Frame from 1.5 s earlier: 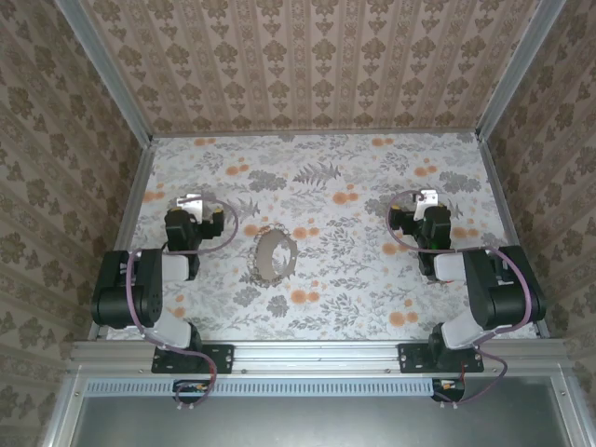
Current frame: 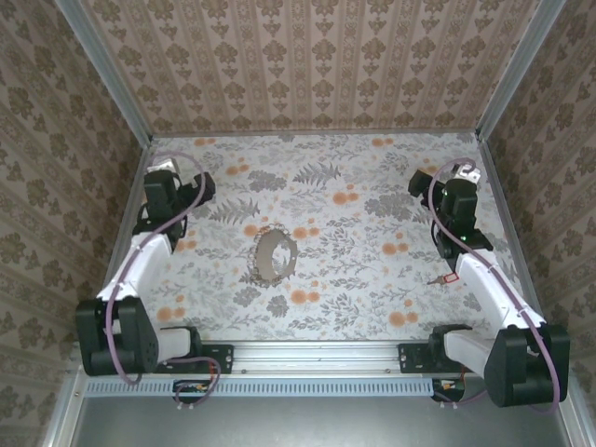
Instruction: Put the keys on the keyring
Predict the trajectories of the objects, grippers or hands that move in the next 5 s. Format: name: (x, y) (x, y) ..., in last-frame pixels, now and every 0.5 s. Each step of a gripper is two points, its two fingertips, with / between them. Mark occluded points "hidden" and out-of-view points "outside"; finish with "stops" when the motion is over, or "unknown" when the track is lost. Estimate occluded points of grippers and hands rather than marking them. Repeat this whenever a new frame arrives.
key with red tag: (444, 278) hidden hidden (444, 278) (444, 278) (444, 277) (421, 264) (370, 241) stops
robot's left gripper: (175, 191)/(205, 179) (249, 214)/(277, 217) (262, 221)/(288, 236) (260, 217)/(286, 233) (256, 218)/(282, 236) (258, 217)/(284, 237) (258, 217)/(284, 237) (222, 211)/(253, 215) (230, 237)/(255, 233) (242, 246)/(263, 241) (255, 244)/(271, 241)
robot's right gripper: (422, 174)/(453, 189) (424, 226)/(448, 248) (424, 253)/(445, 277) (417, 263)/(436, 286) (417, 255)/(435, 273) (419, 257)/(438, 276) (395, 244)/(416, 260) (343, 230)/(363, 241) (350, 222)/(366, 227) (355, 216)/(369, 220) (323, 222)/(333, 222)

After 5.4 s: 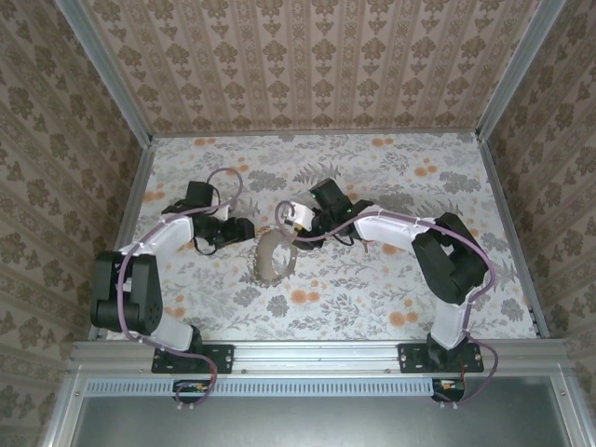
metal plate with keyrings: (273, 255) (273, 255) (273, 255) (273, 255) (273, 255) (273, 255) (273, 255) (273, 255) (273, 256) (278, 255) (288, 254)
robot's left gripper: (239, 240)/(254, 236) (228, 248)/(243, 241) (226, 242)/(241, 236) (218, 245)/(234, 237) (214, 248)/(230, 240) (217, 250)/(232, 242) (219, 247)/(234, 239) (220, 245)/(234, 237) (221, 245)/(234, 237) (221, 229)/(235, 223) (268, 211)/(274, 221)
robot's right gripper: (293, 241)/(296, 231) (290, 279)/(284, 266) (288, 272)/(289, 259) (284, 270)/(293, 268) (284, 274)/(289, 274) (281, 275)/(287, 276) (279, 276)/(283, 276) (282, 279)/(285, 280) (280, 280)/(283, 280) (287, 278)/(287, 278) (306, 258)/(306, 258)

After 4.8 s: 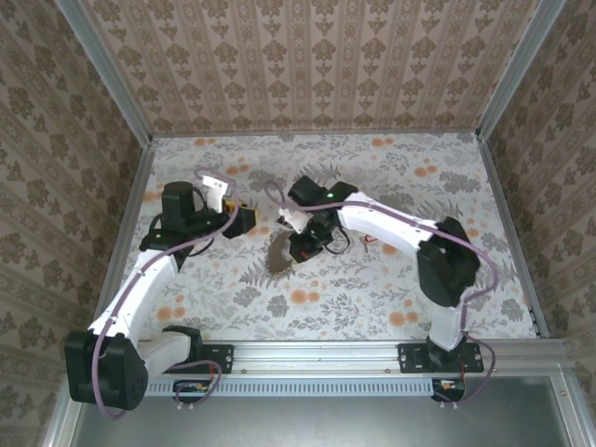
metal plate with keyrings: (283, 253) (295, 255) (308, 258) (311, 253) (309, 249) (310, 249) (311, 247) (314, 247) stops
robot's left gripper: (246, 207)/(258, 212) (290, 229)/(290, 237) (305, 240)/(305, 249) (306, 238)/(306, 239) (305, 237)/(305, 237) (308, 235)/(308, 235) (313, 229)/(313, 229) (314, 229)/(314, 229) (315, 229)/(315, 229) (316, 220)/(315, 228) (320, 228)/(320, 228)
robot's right gripper: (296, 260)/(296, 260) (308, 250)/(308, 250) (310, 243)/(310, 243) (309, 239)/(309, 237) (319, 233)/(320, 225) (316, 238)/(317, 230) (312, 236)/(313, 228) (315, 232)/(315, 225) (315, 232)/(315, 229) (318, 224)/(318, 224) (322, 229)/(322, 228)

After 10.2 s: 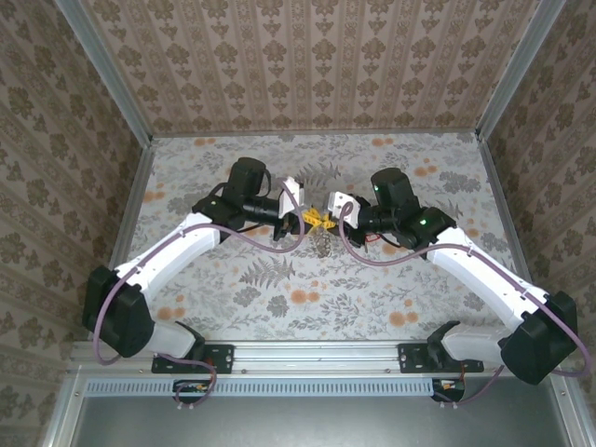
robot's right gripper: (322, 223)/(323, 223) (325, 229)/(326, 221) (322, 222)/(323, 213) (325, 223)/(326, 212) (324, 223)/(324, 221) (325, 224)/(325, 219) (325, 221)/(325, 221) (327, 223)/(327, 223) (328, 229)/(328, 229) (329, 230)/(329, 230) (329, 229)/(331, 221)

